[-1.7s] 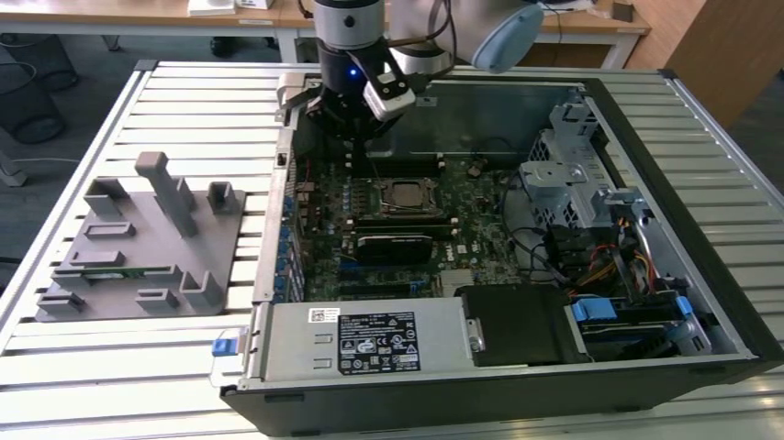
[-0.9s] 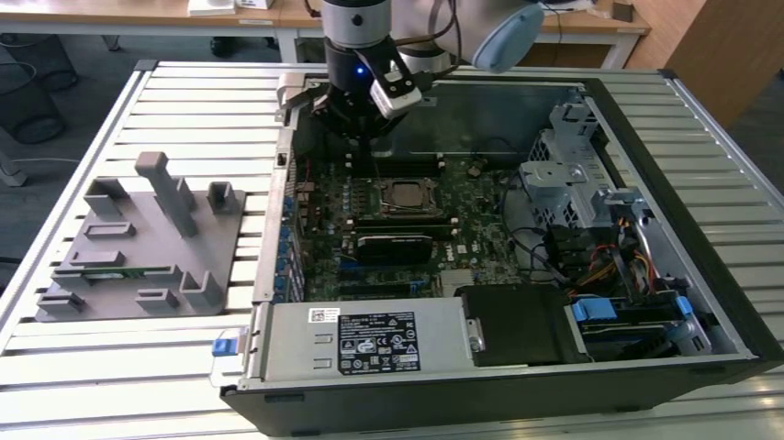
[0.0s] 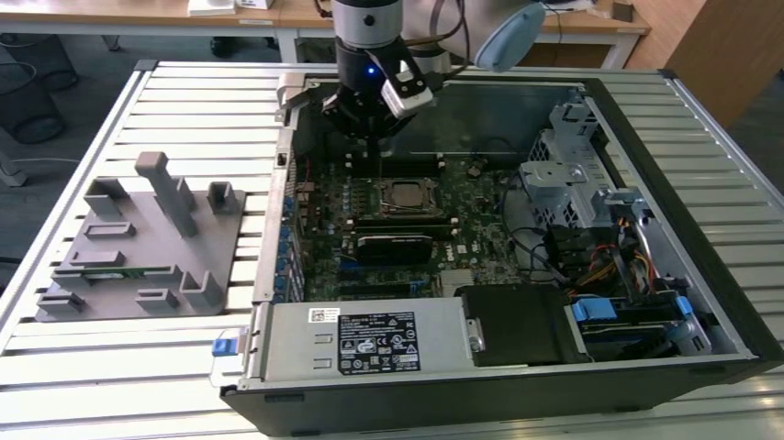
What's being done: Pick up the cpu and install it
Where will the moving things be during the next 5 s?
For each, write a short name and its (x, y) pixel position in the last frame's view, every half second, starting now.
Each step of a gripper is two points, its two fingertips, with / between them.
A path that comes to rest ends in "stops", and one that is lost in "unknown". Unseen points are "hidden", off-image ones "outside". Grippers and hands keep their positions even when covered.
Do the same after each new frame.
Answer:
metal CPU socket lever: (381, 164) (390, 166) (398, 167) stops
gripper: (372, 162)/(371, 162) (379, 162)/(379, 162) (386, 162)/(385, 162) (387, 159)/(386, 160) (389, 160)/(388, 161) (390, 162)/(389, 162) (393, 164)/(392, 164) (395, 164)/(395, 164) stops

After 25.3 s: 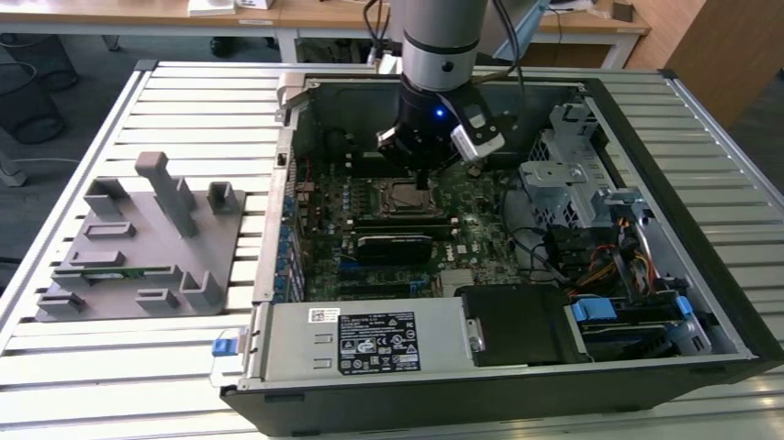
gripper: (419, 193)/(418, 193) (420, 198)/(419, 198) (420, 202)/(420, 202) (420, 206)/(420, 206) (414, 208)/(414, 208) (414, 208)/(413, 208) (408, 210)/(407, 210) (402, 212)/(401, 212) (401, 215)/(400, 215) (399, 218)/(399, 218) (396, 220)/(396, 220)

